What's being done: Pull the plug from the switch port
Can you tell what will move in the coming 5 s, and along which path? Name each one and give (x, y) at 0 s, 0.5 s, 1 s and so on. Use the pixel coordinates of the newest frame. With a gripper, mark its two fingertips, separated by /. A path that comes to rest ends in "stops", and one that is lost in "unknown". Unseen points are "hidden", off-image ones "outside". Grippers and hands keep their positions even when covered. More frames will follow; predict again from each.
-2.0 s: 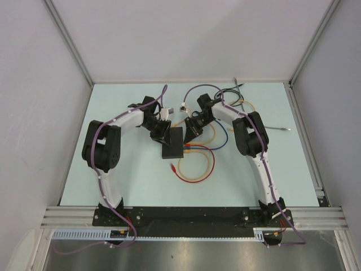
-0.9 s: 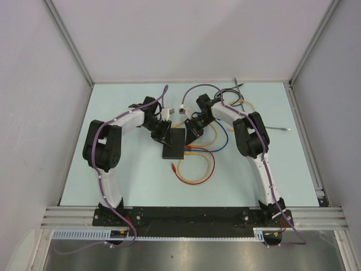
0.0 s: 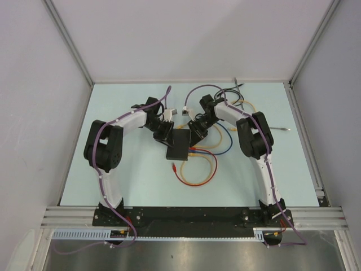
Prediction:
yellow ethernet cable: (203, 134) (205, 133) (206, 133) (206, 133) (206, 133) (211, 134) (216, 129) (232, 117) (243, 114) stops
robot's left gripper: (171, 146)/(173, 146) (172, 147)/(172, 147) (176, 151)/(176, 151) (176, 151)/(176, 151) (176, 151)/(176, 151) (177, 151)/(177, 151) (177, 151)/(177, 151) (178, 152)/(178, 152) (178, 152)/(178, 152) (178, 152)/(178, 152) (171, 152)/(171, 152)
robot's right gripper: (191, 146)/(192, 145) (193, 146)/(193, 145) (195, 145)/(197, 144) (192, 146)/(193, 145) (193, 146)/(193, 146) (195, 146)/(196, 146) (203, 138)/(203, 138) (214, 107)/(215, 107) (230, 110)/(234, 106) (219, 120)/(227, 114) (197, 148)/(198, 148)

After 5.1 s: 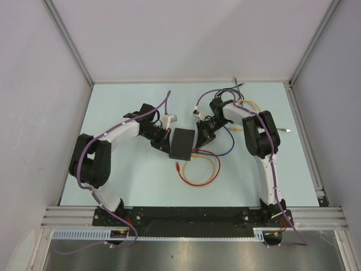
red ethernet cable: (200, 168) (196, 168) (196, 168) (196, 168) (196, 168) (196, 168) (198, 169) (199, 170) (201, 172) (202, 171) (209, 171)
robot's left gripper: (171, 153)/(171, 153) (172, 153)/(172, 153) (176, 147)/(176, 147) (176, 147)/(176, 147) stops
robot's right gripper: (196, 148)/(196, 148) (190, 144)/(193, 144) (188, 148)/(191, 148) (187, 150)/(189, 150) (188, 150)/(189, 150) (189, 150)/(190, 150) (193, 150)/(193, 150) (195, 151)/(195, 151) (198, 153)/(198, 153) (200, 152)/(201, 153) (205, 145)/(206, 145)

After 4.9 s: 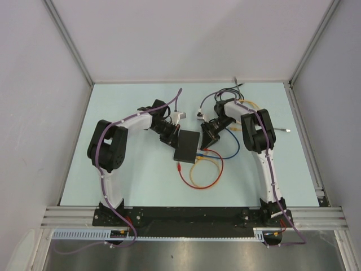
black network switch: (187, 146) (187, 146) (187, 146) (187, 146) (187, 146) (187, 146) (189, 140) stops
red ethernet cable: (203, 171) (224, 173) (242, 153) (253, 129) (256, 129) stops
robot's left gripper: (179, 149)/(179, 149) (181, 144)/(181, 144) (181, 143)/(181, 143) (180, 145)/(180, 145) (175, 147)/(175, 147) (175, 161)/(175, 161) (178, 157)/(178, 157) (180, 147)/(180, 147) (184, 146)/(184, 146) stops
robot's right gripper: (202, 149)/(202, 149) (211, 134)/(211, 134) (244, 130)/(245, 129) (250, 100)/(253, 99) (239, 106)/(251, 101) (209, 136)/(209, 136) (204, 137)/(209, 137) (200, 141)/(204, 140) (203, 144)/(206, 143) (199, 147)/(201, 147) (198, 146)/(200, 146)

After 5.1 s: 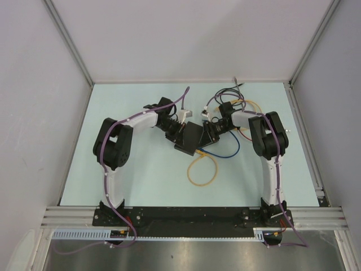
black network switch: (190, 138) (190, 138) (190, 138) (190, 138) (191, 136) (193, 138) (189, 141) (189, 144) (192, 146) stops
red ethernet cable: (256, 126) (256, 126) (256, 126) (256, 126) (256, 126) (256, 126) (256, 126) (256, 126) (256, 126) (257, 120) (255, 117)
blue ethernet cable: (222, 140) (222, 140) (222, 140) (222, 140) (224, 138) (228, 140) (225, 141) (225, 143) (229, 142) (239, 120) (232, 97)
looped yellow ethernet cable: (202, 168) (202, 168) (202, 168) (202, 168) (204, 164) (206, 167) (204, 170) (204, 174) stops
robot's right gripper: (198, 147)/(200, 147) (197, 149)/(198, 149) (198, 149)/(198, 149) (199, 149)/(199, 149) (202, 148)/(202, 148) (203, 150)/(203, 150) (201, 152)/(201, 152) (203, 156)/(203, 156) (205, 154)/(205, 154) (230, 102)/(230, 102) (227, 57)/(227, 57)

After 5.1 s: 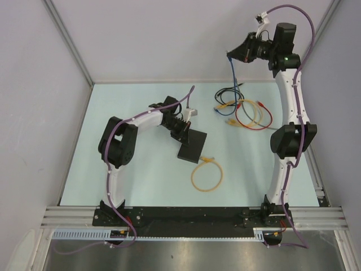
blue ethernet cable: (230, 93) (250, 100) (248, 110) stops
robot's left gripper: (189, 145)/(189, 145) (189, 145)/(189, 145) (188, 145)/(188, 145) (188, 145)/(188, 145) (175, 149)/(175, 149) (175, 148)/(175, 148) (177, 150)/(177, 150) (180, 151)/(180, 151) stops
robot's right gripper: (228, 55)/(228, 55) (258, 63)/(258, 63) (249, 91)/(262, 88) (212, 123)/(216, 121) (203, 140)/(203, 140) (200, 137)/(206, 136) (197, 147)/(200, 146) (199, 151)/(201, 151) (199, 156)/(200, 156) stops

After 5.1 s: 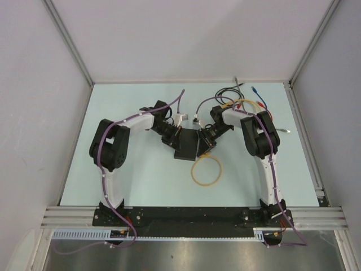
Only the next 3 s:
looped yellow ethernet cable: (206, 169) (209, 171) (216, 154) (234, 112) (255, 108) (252, 112) (252, 113)
robot's left gripper: (180, 151)/(180, 151) (181, 151)/(181, 151) (182, 151)/(182, 151) (181, 151)/(181, 151) (180, 149)/(181, 150) (166, 139)/(178, 147) (152, 116)/(167, 121)
robot's right gripper: (198, 156)/(198, 156) (198, 156)/(199, 156) (204, 158)/(205, 158) (239, 85)/(240, 84) (230, 93)/(242, 93) (220, 96)/(236, 94) (227, 97)/(246, 96)

